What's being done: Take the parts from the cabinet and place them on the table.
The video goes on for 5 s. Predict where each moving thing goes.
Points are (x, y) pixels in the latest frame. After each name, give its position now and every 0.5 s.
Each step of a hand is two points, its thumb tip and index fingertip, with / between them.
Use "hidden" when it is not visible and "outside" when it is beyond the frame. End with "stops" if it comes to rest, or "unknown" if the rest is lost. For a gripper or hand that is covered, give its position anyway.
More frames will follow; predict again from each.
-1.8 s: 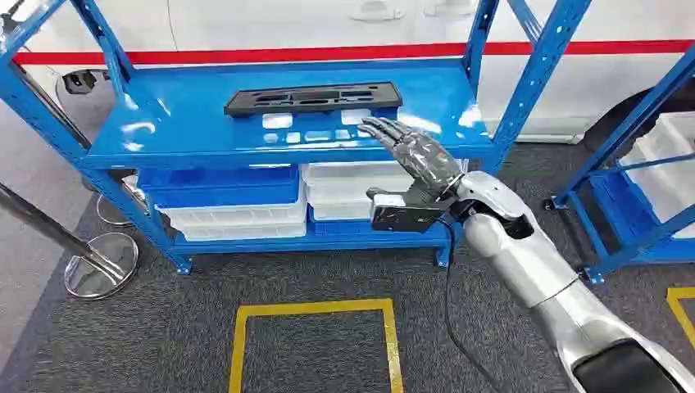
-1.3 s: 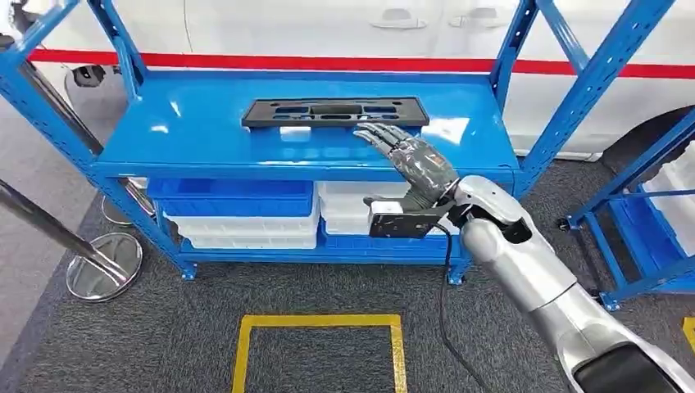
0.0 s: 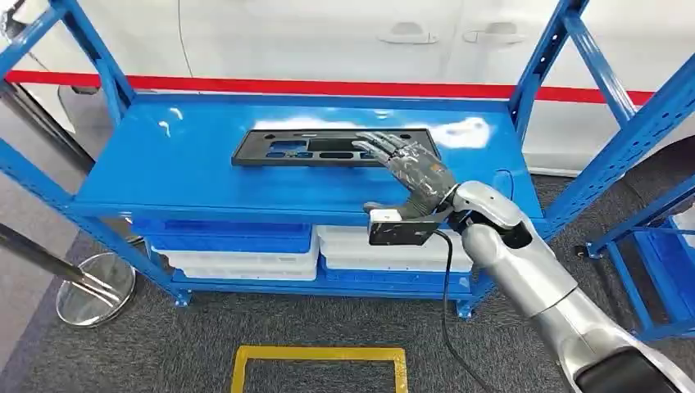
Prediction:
black plastic license plate holder: (336, 147) (350, 165) (355, 182) (357, 194) (370, 196) (367, 196) (374, 197) (382, 198) (388, 200) (395, 203) (397, 205)
right robot hand: (365, 206)/(353, 143) (364, 212)/(352, 150) (366, 223)/(350, 161) (366, 235)/(344, 177) (364, 242)/(336, 189) (365, 247)/(335, 197) (376, 236)/(359, 197) (381, 223)/(373, 193) (380, 217)/(376, 194) (380, 211)/(384, 197) (381, 210)/(387, 200)

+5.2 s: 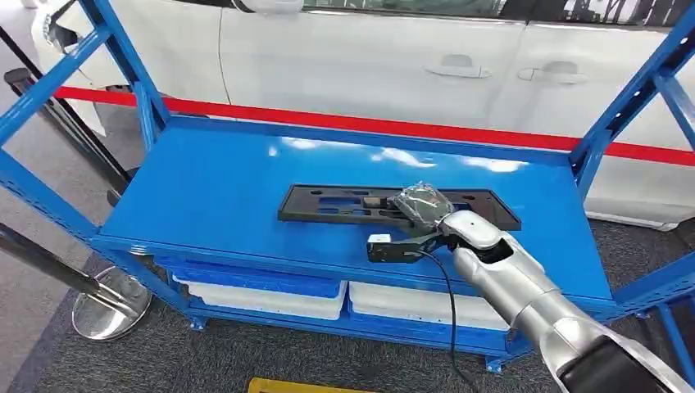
black plastic license plate holder: (397, 206) (386, 204) (348, 194) (343, 203) (352, 214) (345, 221) (357, 225) (366, 220) (371, 221) (366, 223) (361, 225)
right robot hand: (382, 211)/(388, 201) (372, 207)/(378, 196) (361, 206)/(355, 190) (359, 219)/(352, 202) (367, 228)/(362, 212) (361, 233)/(354, 218) (365, 239)/(364, 221) (381, 236)/(381, 219) (381, 233)/(382, 218) (376, 233)/(378, 218) (371, 232)/(374, 218)

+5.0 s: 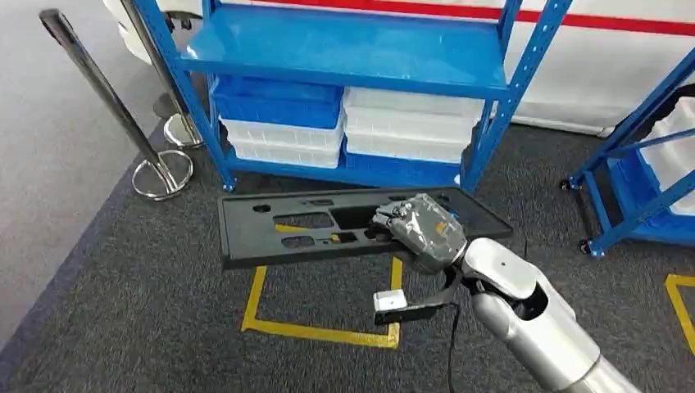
black plastic license plate holder: (361, 225) (368, 231) (368, 237) (366, 246) (373, 250) (377, 251) (377, 253) (379, 257) (381, 256) (385, 255) (387, 254)
right robot hand: (371, 232)/(374, 218) (374, 240)/(377, 225) (373, 247)/(376, 232) (372, 256)/(376, 241) (376, 260)/(380, 246) (379, 261)/(383, 247) (378, 263)/(382, 249) (379, 266)/(384, 252) (380, 266)/(384, 253) stops

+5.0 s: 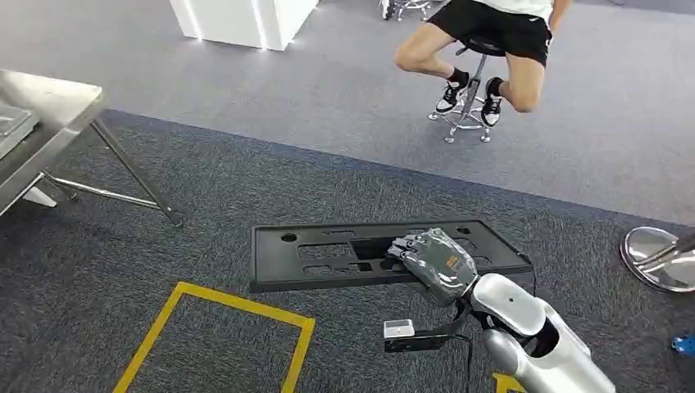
black plastic license plate holder: (387, 254) (386, 252) (386, 247) (388, 238) (389, 223) (389, 198) (392, 192) (396, 181) (400, 178) stops
right robot hand: (384, 264)/(389, 250) (383, 261)/(387, 248) (384, 256)/(388, 242) (386, 247)/(390, 234) (388, 234)/(391, 221) (388, 208)/(392, 195) (388, 202)/(393, 189) (384, 191)/(389, 178) stops

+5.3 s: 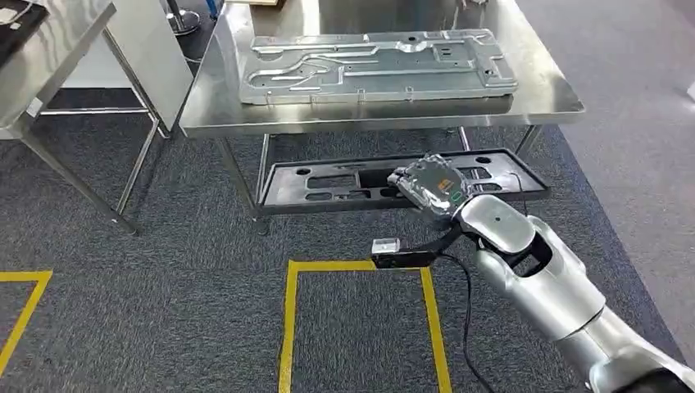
black plastic license plate holder: (402, 181) (394, 180) (399, 183) (397, 186) (401, 183) (406, 180) (408, 179) (410, 178) (410, 180) (407, 183) (387, 209)
right robot hand: (384, 192)/(389, 179) (377, 192)/(381, 178) (381, 194)/(385, 180) (380, 196)/(384, 183) (383, 194)/(387, 181) (388, 190)/(393, 177) (391, 189)/(396, 176) (394, 187)/(399, 174) (392, 187)/(397, 175) (389, 190)/(395, 178) (388, 218)/(384, 173)

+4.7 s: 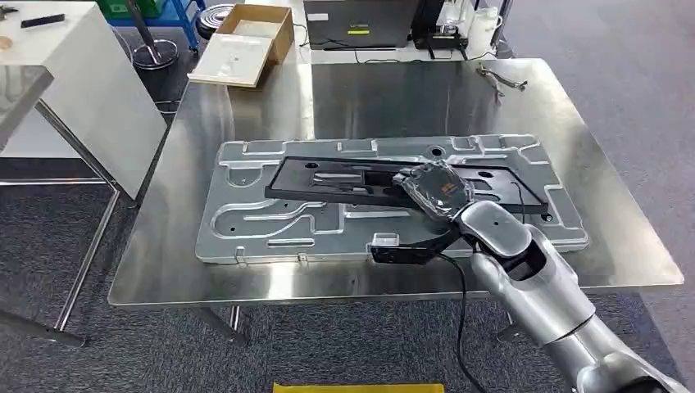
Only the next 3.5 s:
black plastic license plate holder: (405, 183) (375, 226) (375, 231) (378, 208) (382, 185) (386, 161) (390, 134) (392, 118)
right robot hand: (388, 191)/(393, 179) (389, 236)/(378, 168) (375, 232)/(371, 168) (371, 234)/(368, 169) (368, 235)/(364, 169) (380, 262)/(382, 203) (415, 330)/(434, 289) (435, 370)/(465, 340)

